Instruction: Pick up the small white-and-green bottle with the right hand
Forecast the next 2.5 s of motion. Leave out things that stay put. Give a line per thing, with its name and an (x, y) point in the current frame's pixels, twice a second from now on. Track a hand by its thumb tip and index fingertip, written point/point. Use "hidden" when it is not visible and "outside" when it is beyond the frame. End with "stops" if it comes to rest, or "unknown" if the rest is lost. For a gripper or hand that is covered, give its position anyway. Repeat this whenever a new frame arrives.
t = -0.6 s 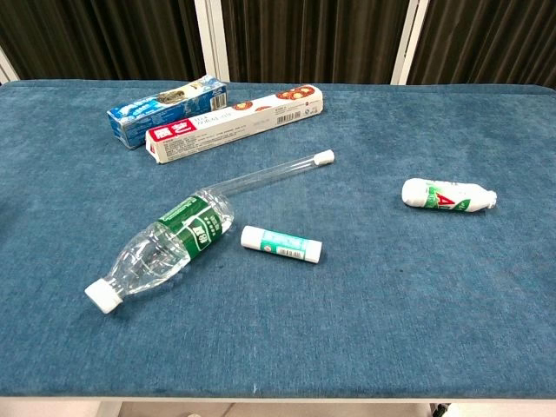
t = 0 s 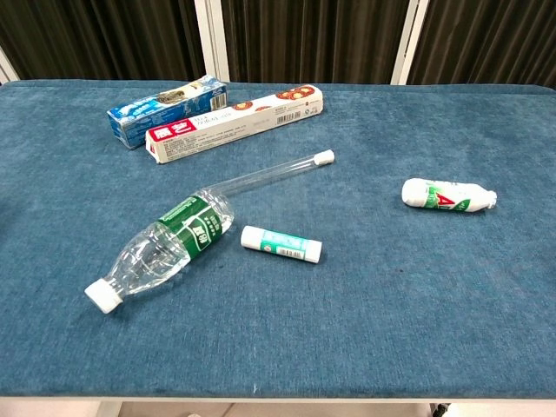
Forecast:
small white-and-green bottle: (447, 195) (447, 195) (447, 195) (439, 192) (438, 179) (408, 72)
right robot hand: outside outside (480, 205)/(459, 160) (441, 215)/(423, 175) (434, 195)/(428, 164) (401, 90)/(407, 52)

